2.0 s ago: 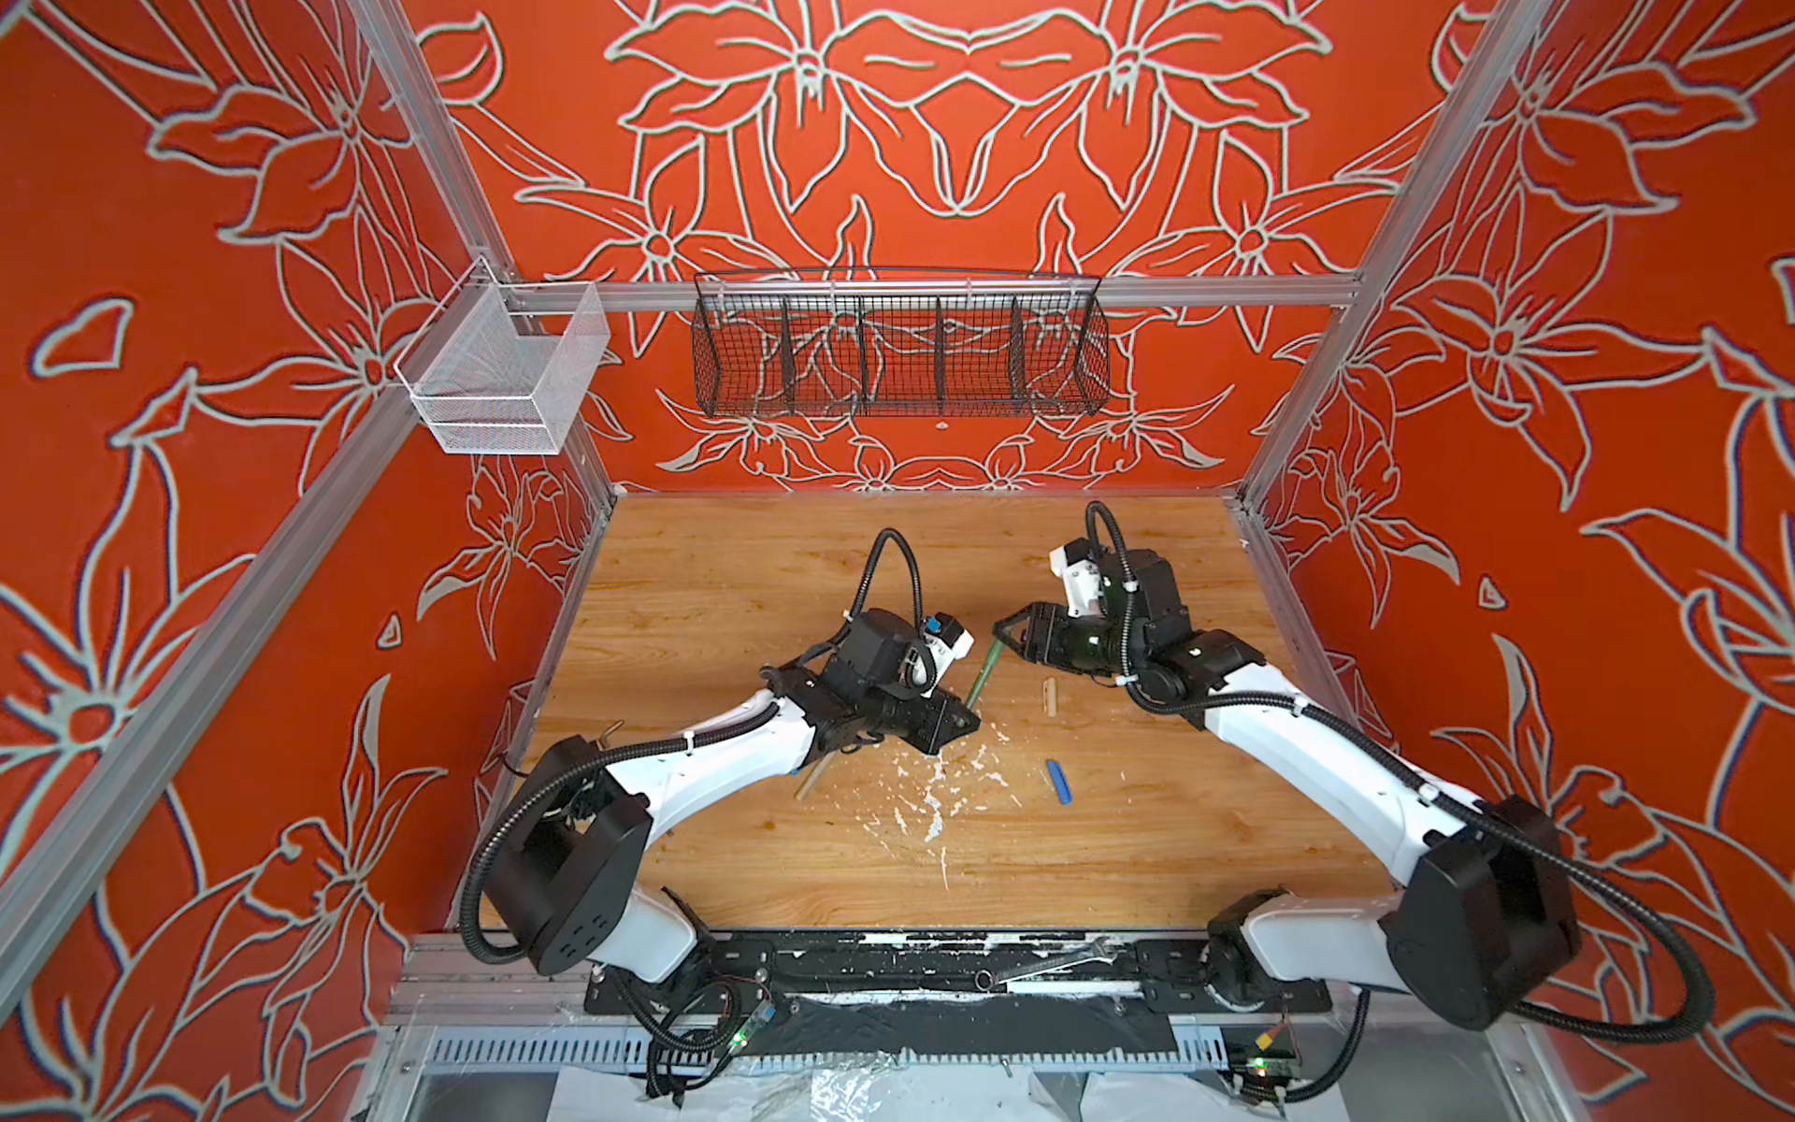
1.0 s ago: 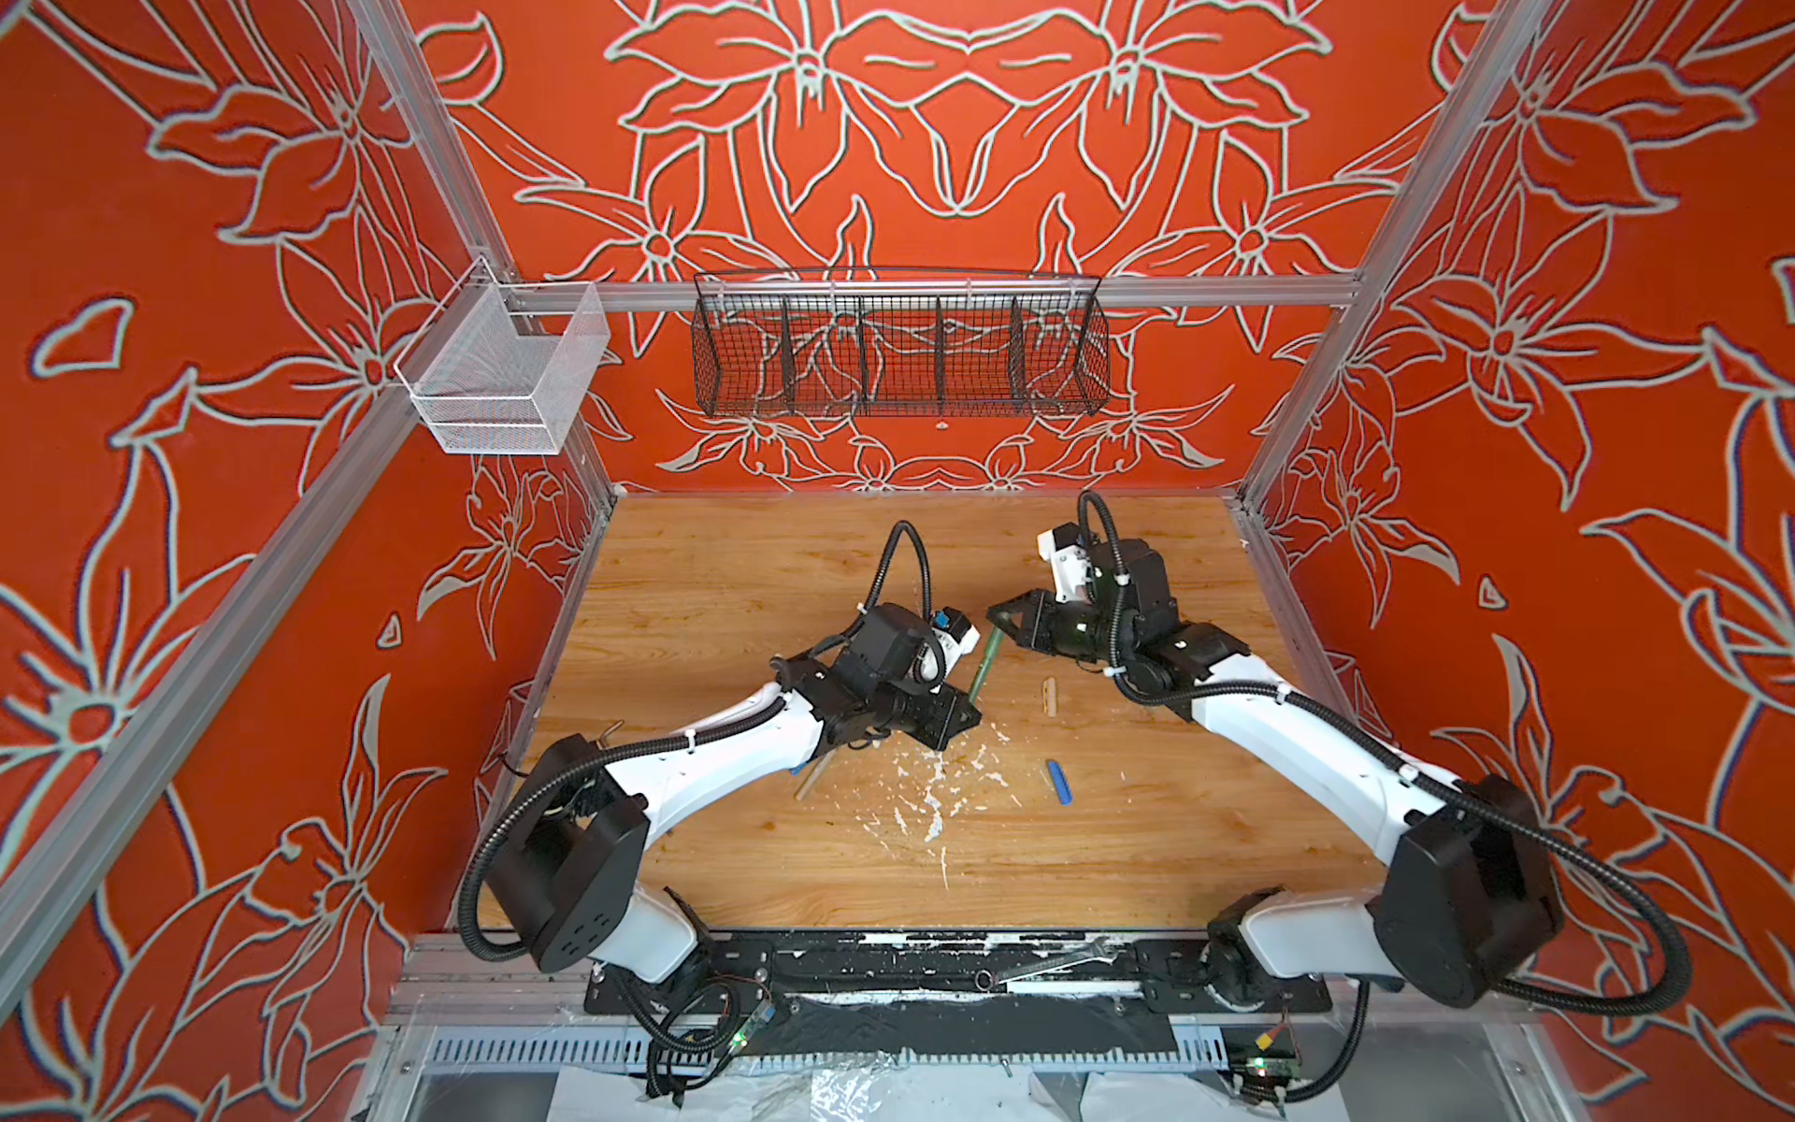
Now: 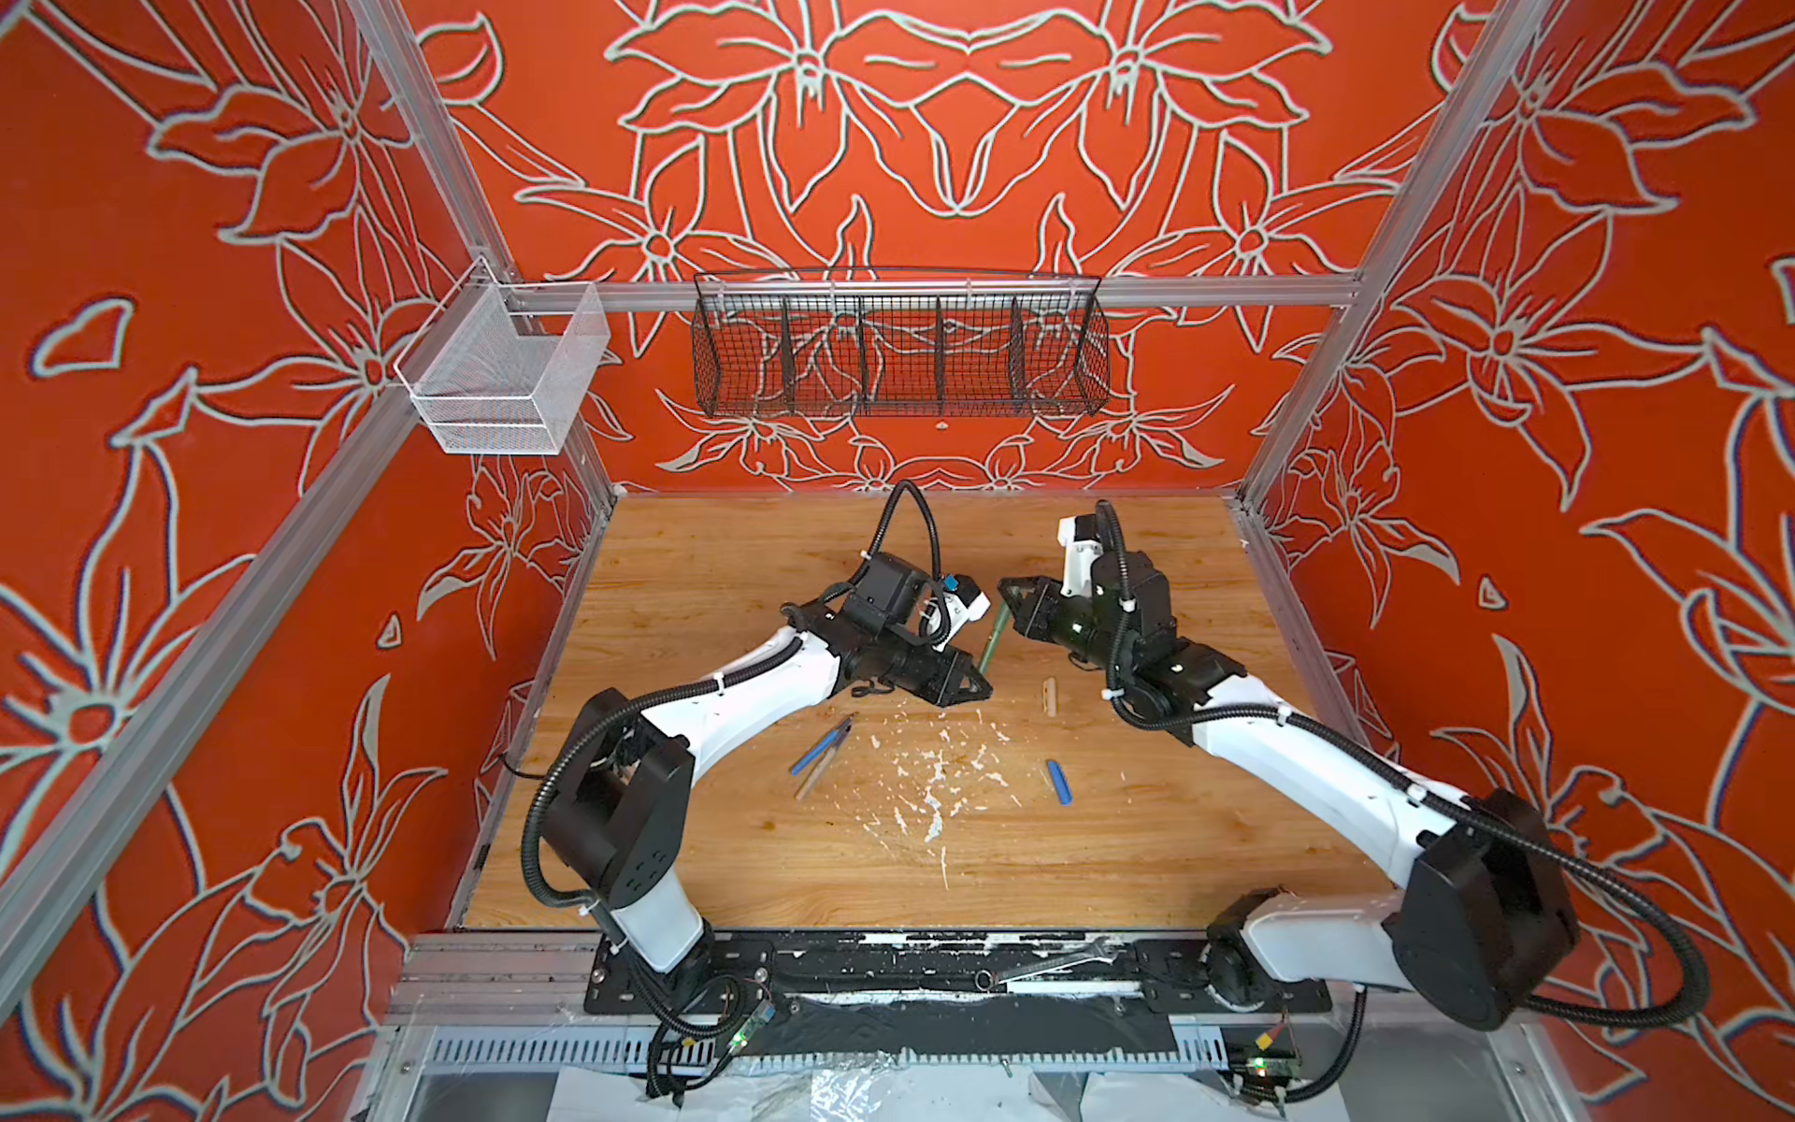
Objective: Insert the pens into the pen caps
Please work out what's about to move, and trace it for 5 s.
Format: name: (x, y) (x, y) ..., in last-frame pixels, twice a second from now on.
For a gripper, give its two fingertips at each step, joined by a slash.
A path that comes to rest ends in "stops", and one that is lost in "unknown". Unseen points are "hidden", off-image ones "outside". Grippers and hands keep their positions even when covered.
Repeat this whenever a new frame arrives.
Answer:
green pen: (987, 648) (976, 648) (982, 652) (987, 655) (993, 659) (1050, 670) (1107, 681) (1116, 668) hidden hidden hidden
green pen cap: (1004, 609) (987, 609) (994, 609) (1000, 609) (1007, 609) hidden hidden hidden hidden hidden (1102, 634)
robot's left gripper: (983, 681)/(985, 682) (974, 688)/(976, 689) (986, 692)/(987, 693) (993, 700)/(994, 701) (977, 689)/(996, 701) (887, 685)/(945, 712) (814, 701)/(878, 709) (814, 700)/(878, 708) (810, 703)/(874, 710) (807, 709)/(871, 716) (808, 751)/(870, 755)
robot's right gripper: (996, 590)/(1001, 592) (1009, 617)/(1034, 622) (979, 642)/(1002, 644) (976, 639)/(981, 639) (981, 637)/(986, 638) (1044, 628)/(1050, 628) (1097, 663)/(1104, 663) (1102, 656)/(1116, 657) (1098, 651)/(1122, 653) (1093, 622)/(1121, 625) (1052, 769)/(1082, 767)

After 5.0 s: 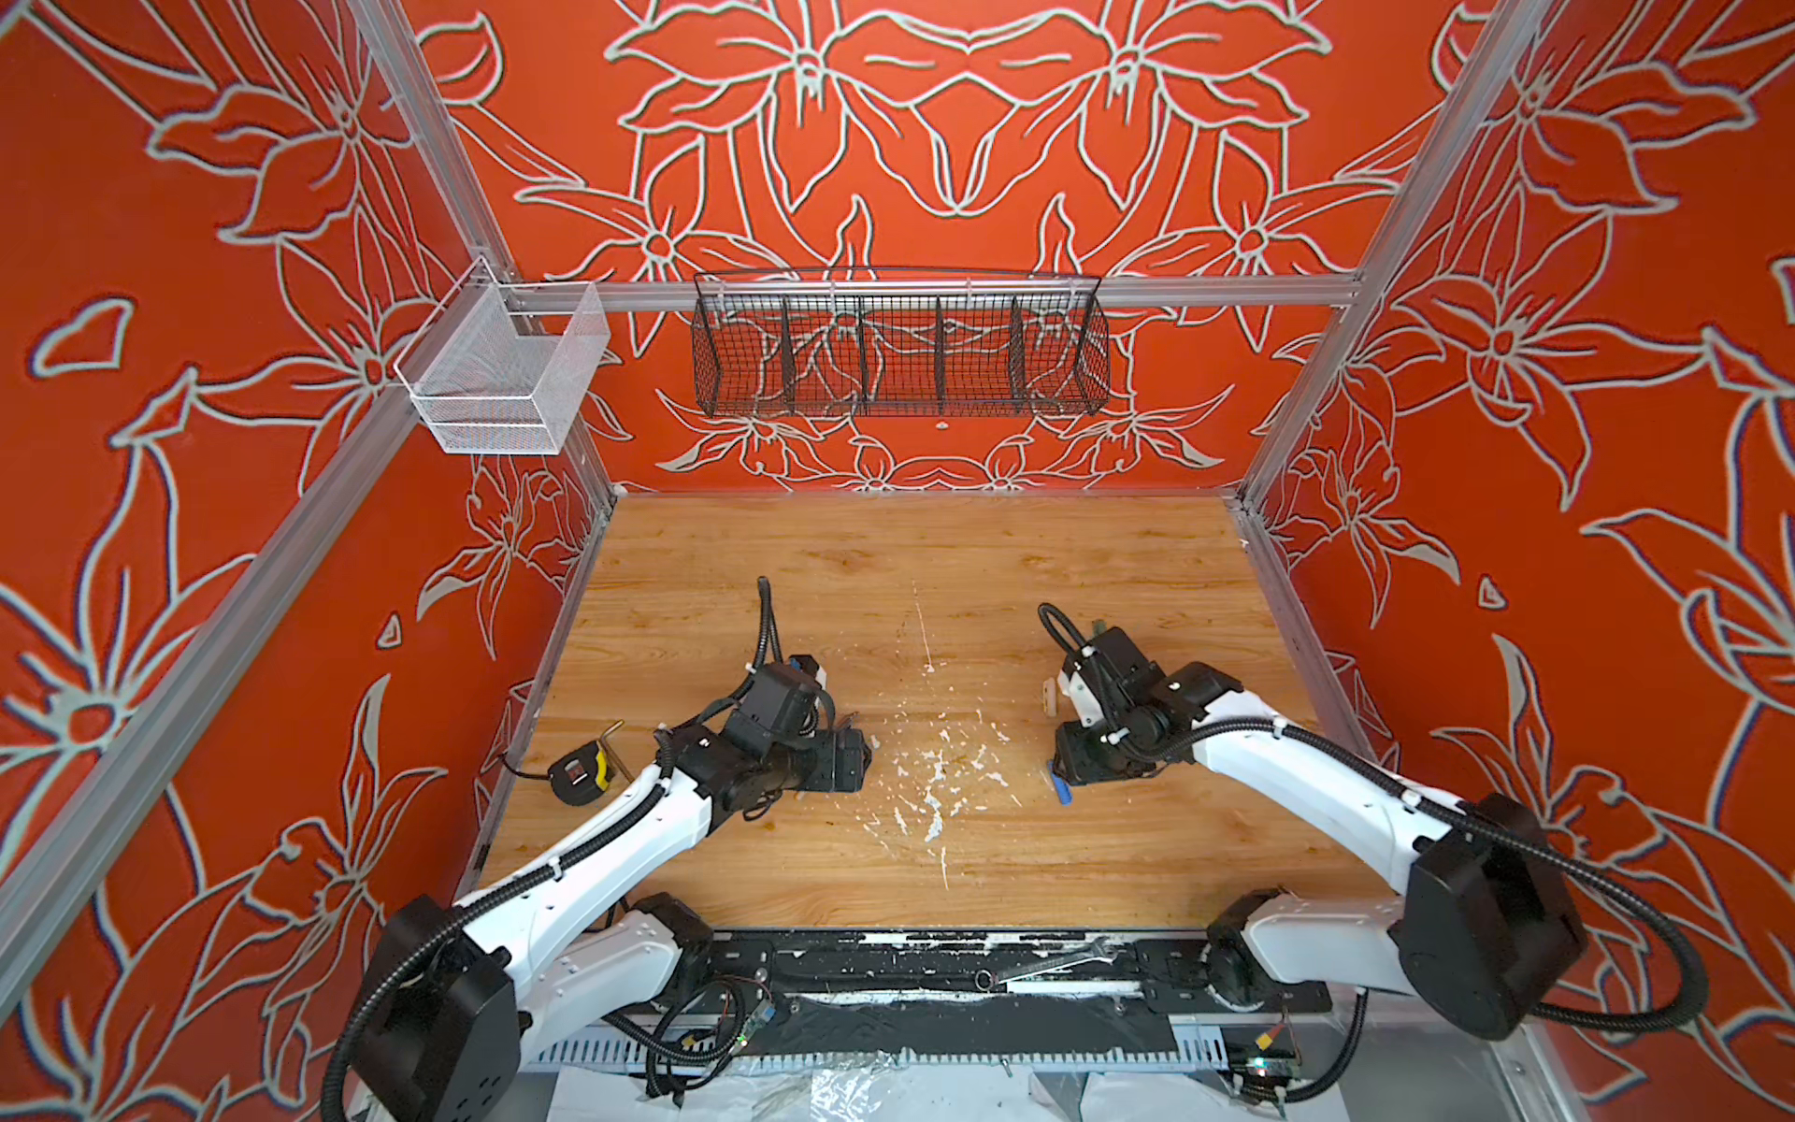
robot's right gripper: (1052, 769)/(1082, 767) (1046, 775)/(1076, 772) (1040, 715)/(1071, 714) (1027, 692)/(1056, 692) stops

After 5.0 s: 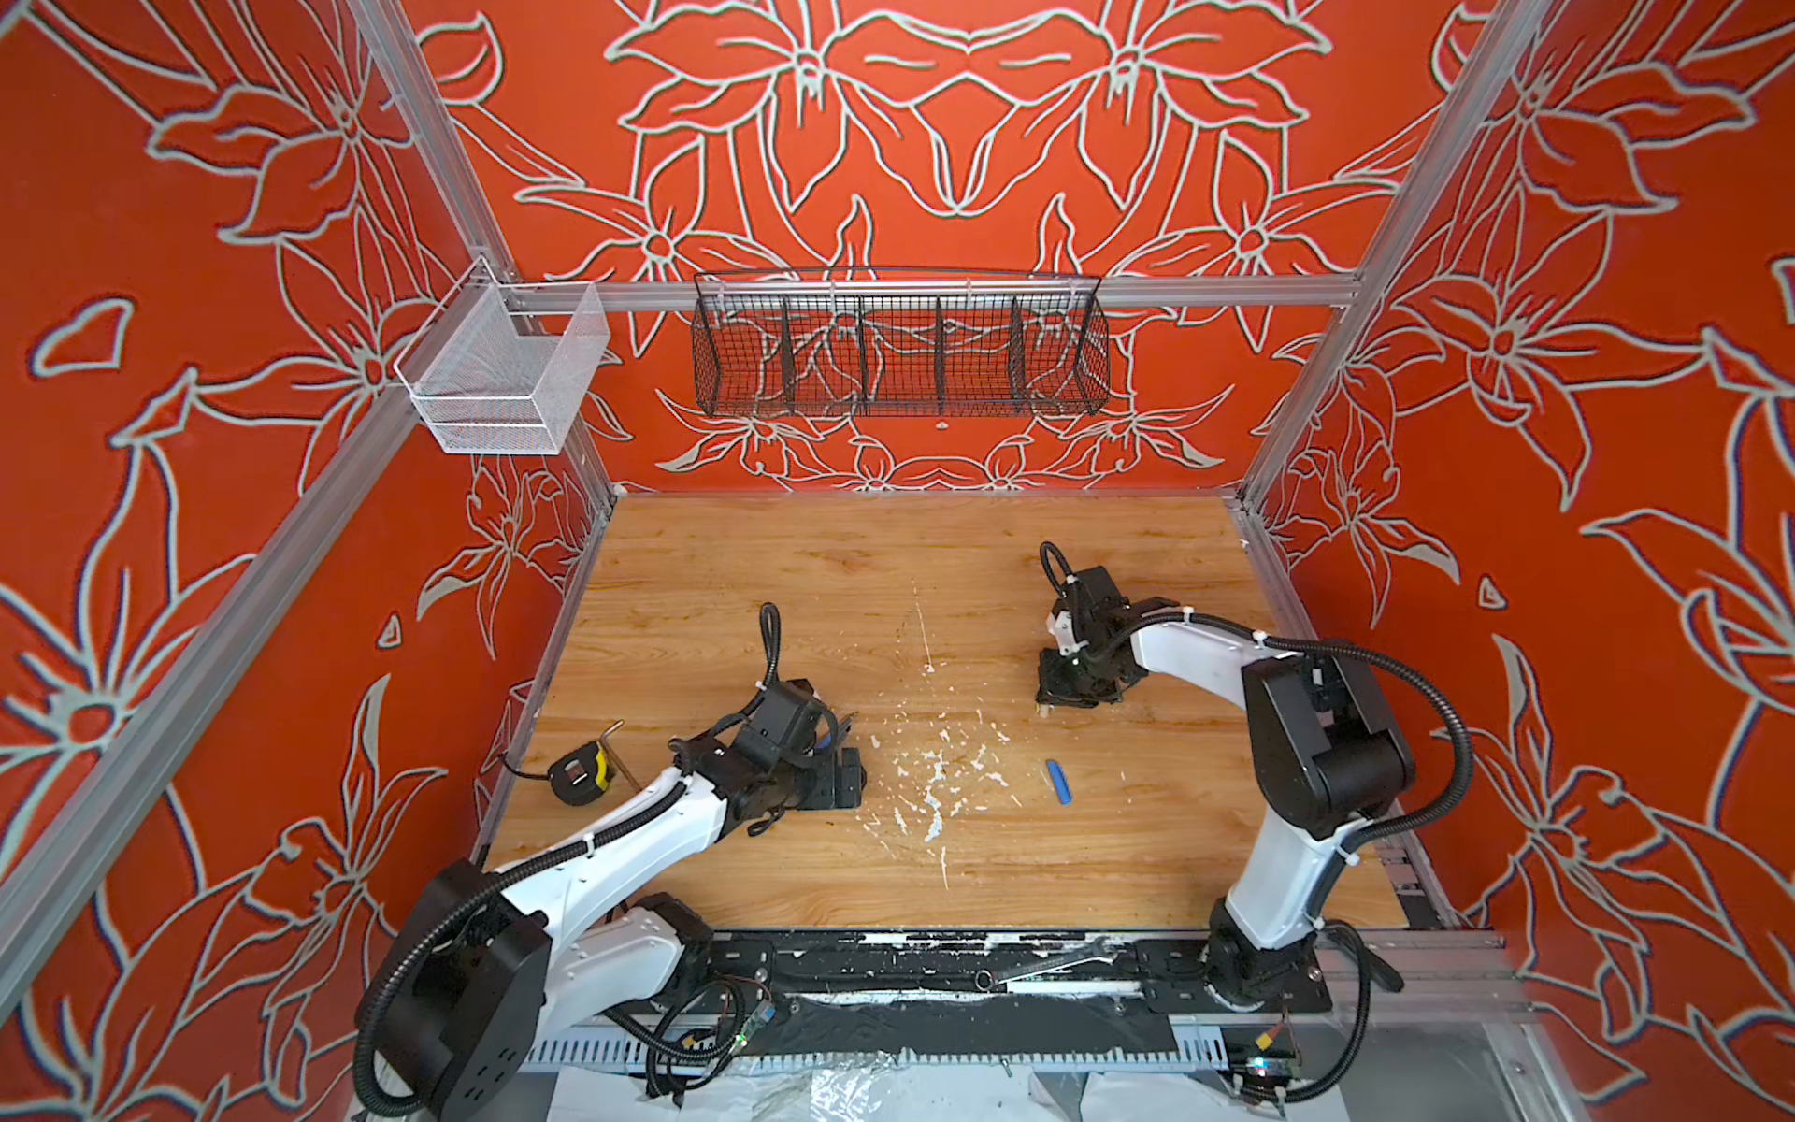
beige pen cap: (1043, 698) (1043, 694) (1045, 700) (1045, 702) (1043, 696) (1043, 688) (1043, 661) (1046, 626) (1051, 593) (1025, 577) (1002, 593)
robot's left gripper: (803, 779)/(865, 777) (803, 779)/(866, 778) (810, 780)/(869, 779) (824, 786)/(866, 787) (831, 796)/(857, 797) (848, 796)/(852, 797) (880, 769)/(882, 769) (954, 715)/(956, 716) (974, 713)/(975, 714) stops
robot's right gripper: (1038, 698)/(1050, 700) (1040, 691)/(1046, 692) (1042, 698)/(1047, 698) (1041, 699)/(1047, 700) (1039, 695)/(1045, 696) (1039, 695)/(1045, 696) (1039, 681)/(1045, 682) (1045, 631)/(1050, 630) (1048, 596)/(1053, 594) (1023, 581)/(1027, 577) (1001, 597)/(1004, 593)

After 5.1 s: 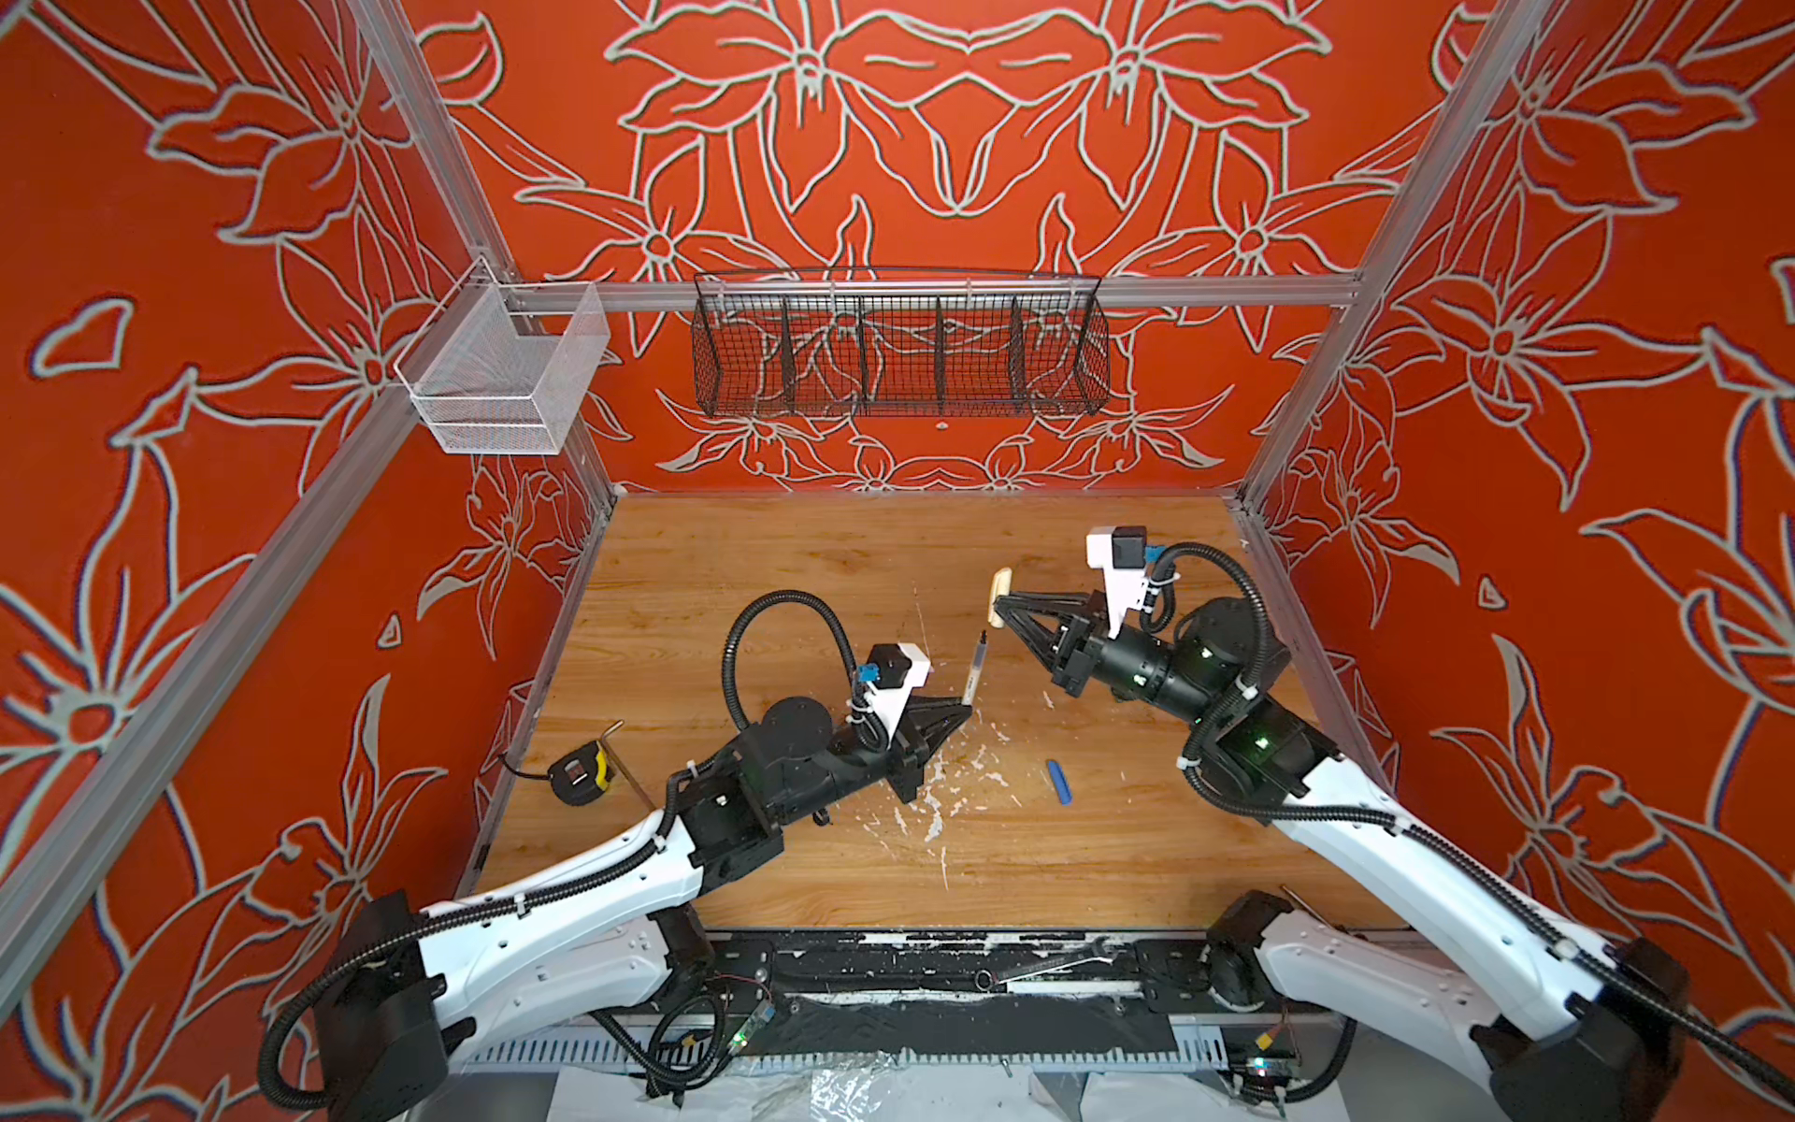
robot's right gripper: (997, 602)/(1000, 598) (995, 598)/(997, 594) (991, 598)/(994, 594) (985, 604)/(988, 600) (981, 615)/(984, 612) (979, 625)/(981, 621) (981, 631)/(984, 627) (986, 645)/(993, 636) (982, 655)/(997, 632) (960, 668)/(975, 646) (946, 658)/(953, 649)

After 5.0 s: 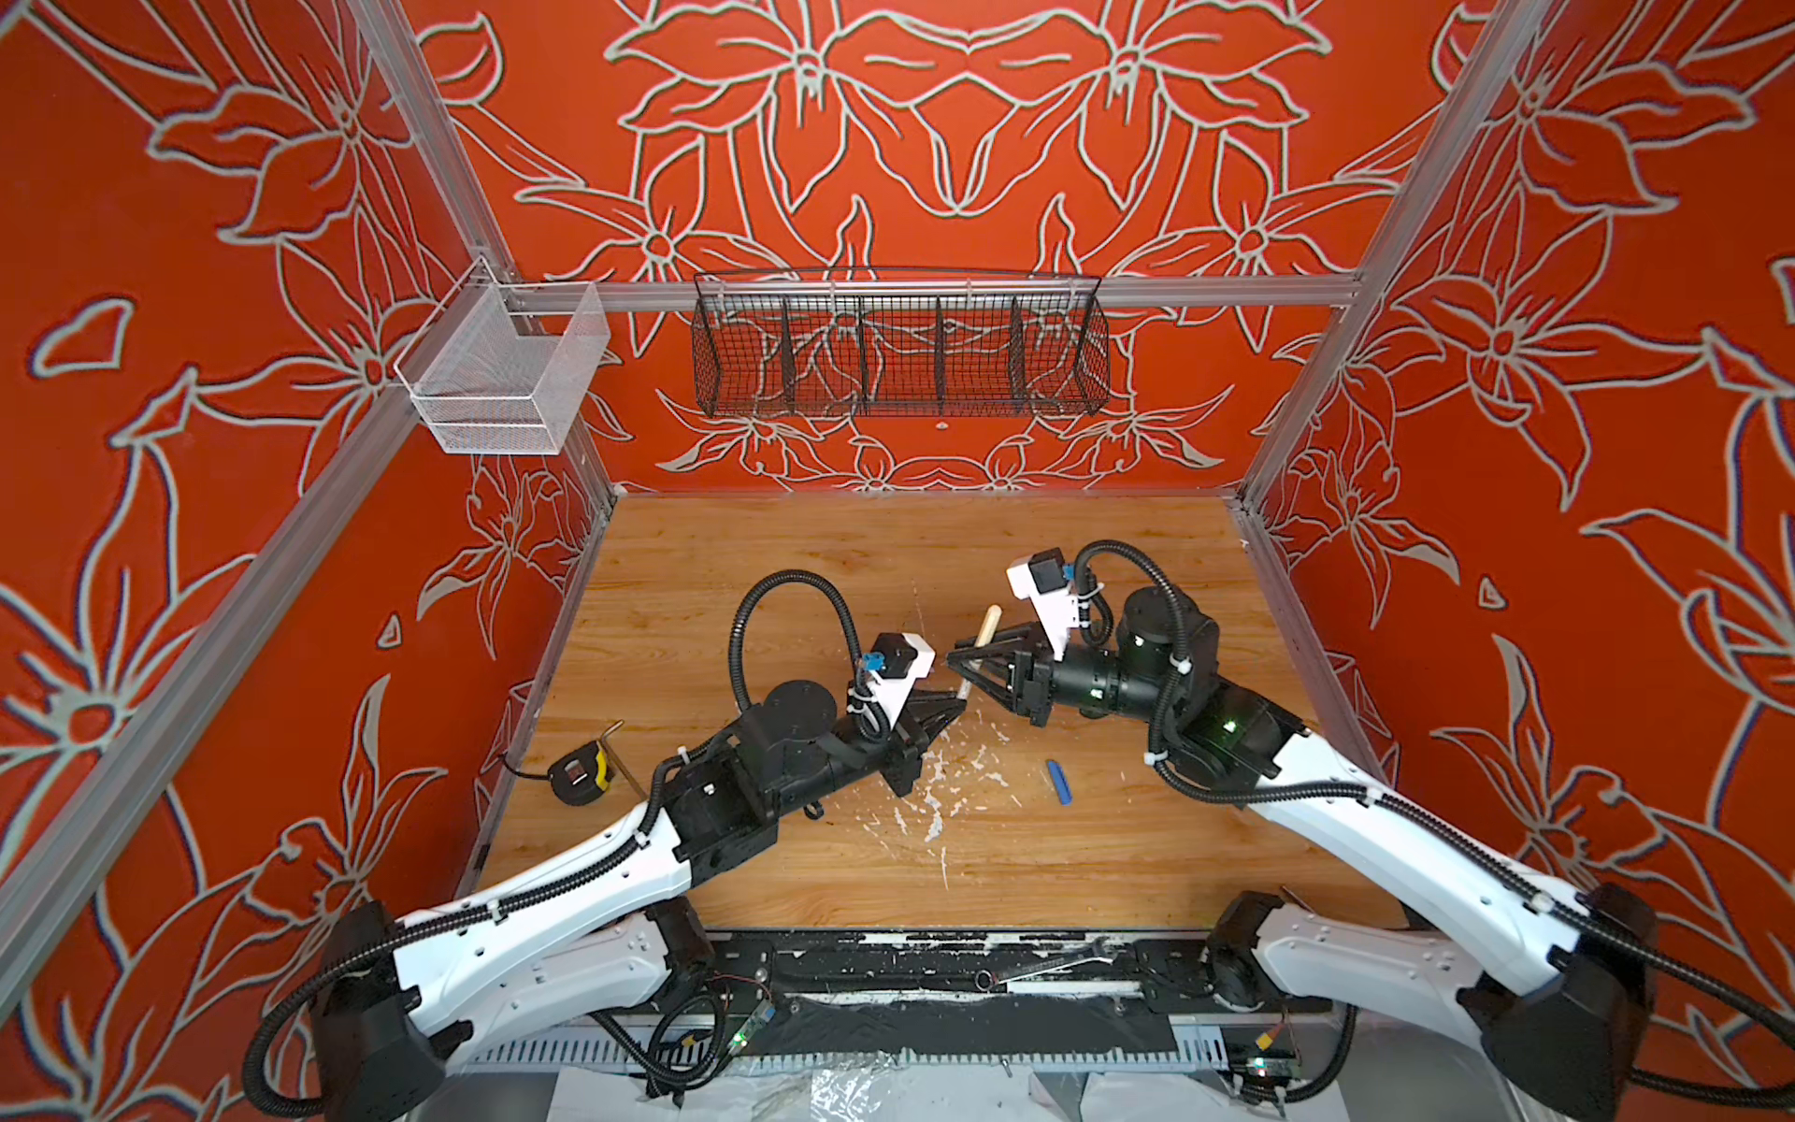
robot's right gripper: (946, 658)/(953, 649) (952, 640)/(956, 636) (941, 647)/(946, 643) (941, 645)/(946, 641) (941, 645)/(946, 641) (944, 650)/(960, 638) (995, 634)/(1020, 623) (982, 621)/(1004, 608) (969, 613)/(988, 600) (965, 607)/(977, 599) (973, 597)/(978, 595)

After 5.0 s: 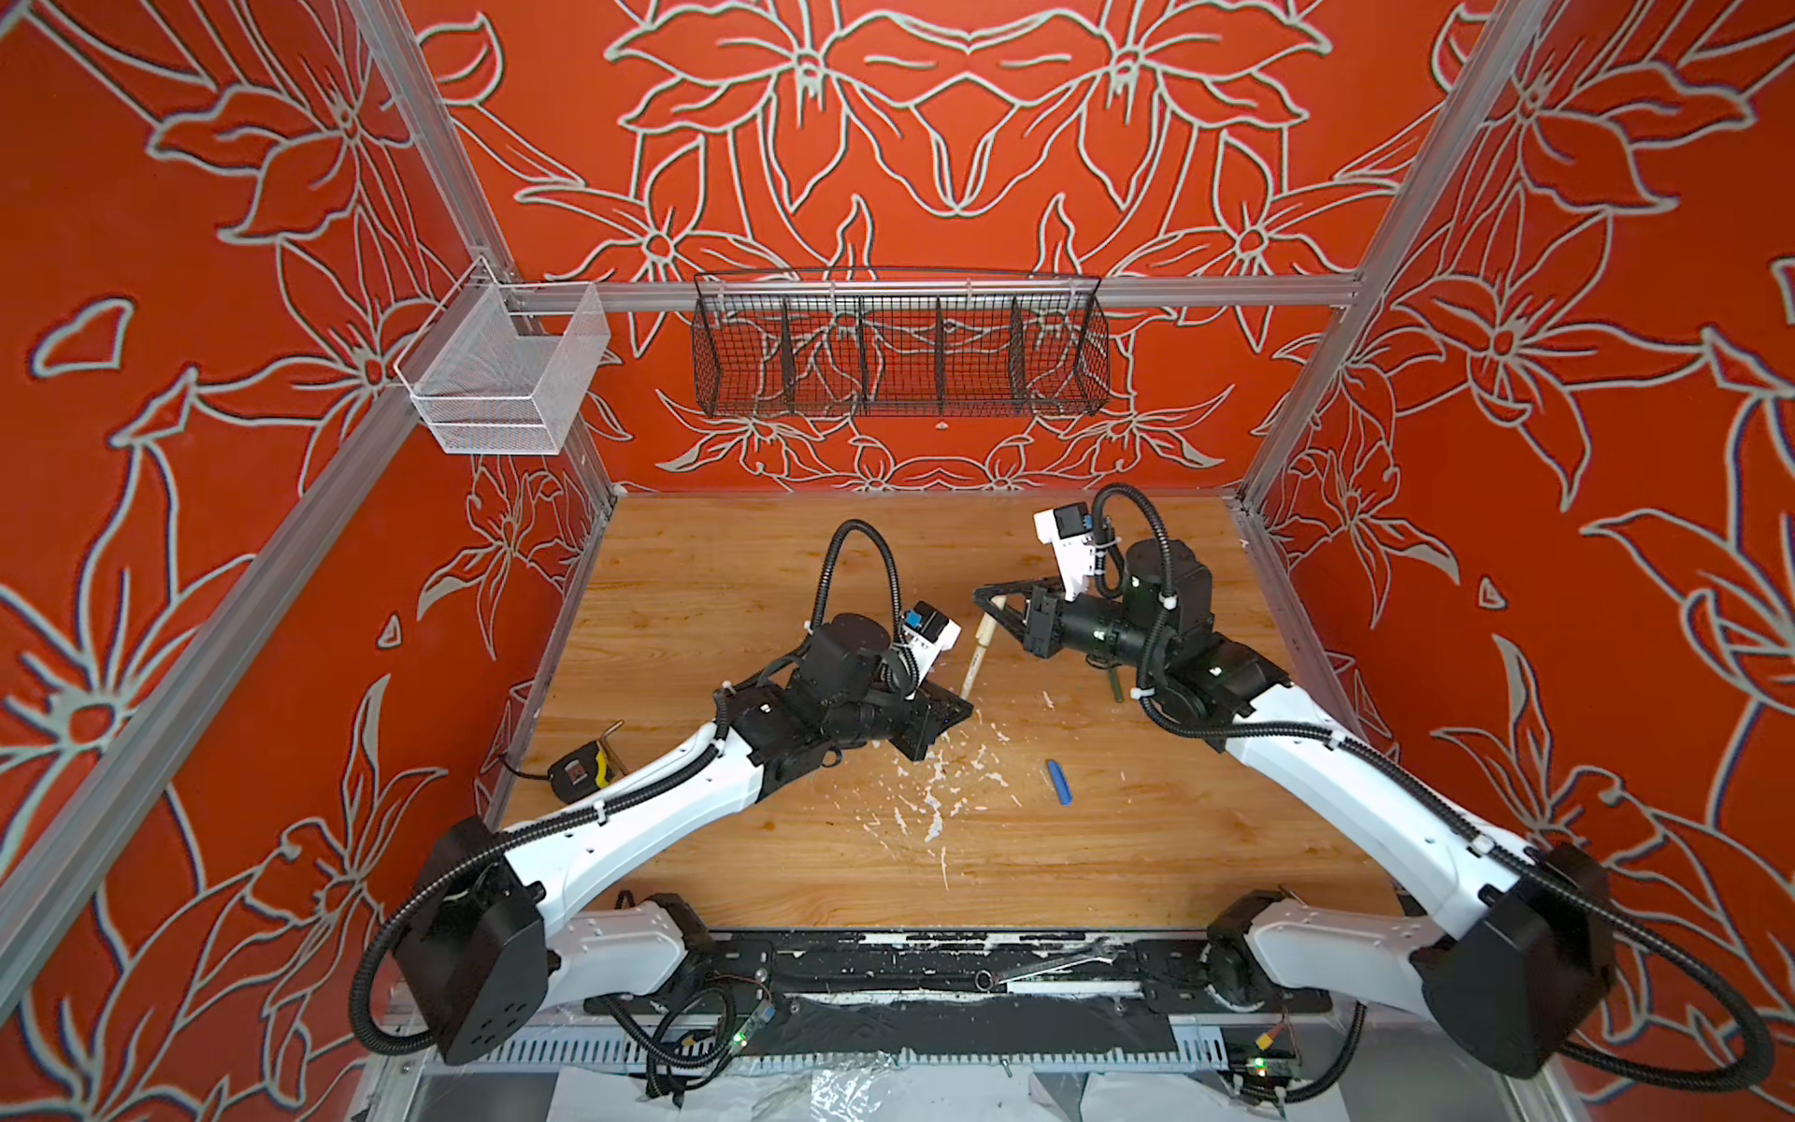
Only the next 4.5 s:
beige pen: (973, 668) (974, 723) (969, 799) (970, 802) hidden hidden hidden hidden (970, 757) (972, 705)
beige pen cap: (990, 623) (998, 647) (1007, 675) (1015, 690) (1018, 697) (1022, 696) (1027, 698) (1027, 692) (1032, 662) (1040, 617)
robot's left gripper: (966, 701)/(967, 702) (949, 618)/(949, 618) (934, 644)/(939, 646) (915, 759)/(929, 765) (960, 820)/(981, 832) (973, 833)/(992, 843) (970, 840)/(981, 846) (974, 840)/(975, 840) (951, 809)/(952, 810) (964, 741)/(965, 742)
robot's right gripper: (973, 597)/(978, 595) (974, 650)/(979, 650) (1001, 630)/(1008, 631) (1001, 677)/(1007, 678) (1001, 683)/(1007, 684) (1010, 676)/(1016, 677) (1012, 682)/(1018, 683) (1013, 677)/(1019, 678) (1018, 638)/(1024, 639) (1026, 589)/(1031, 588)

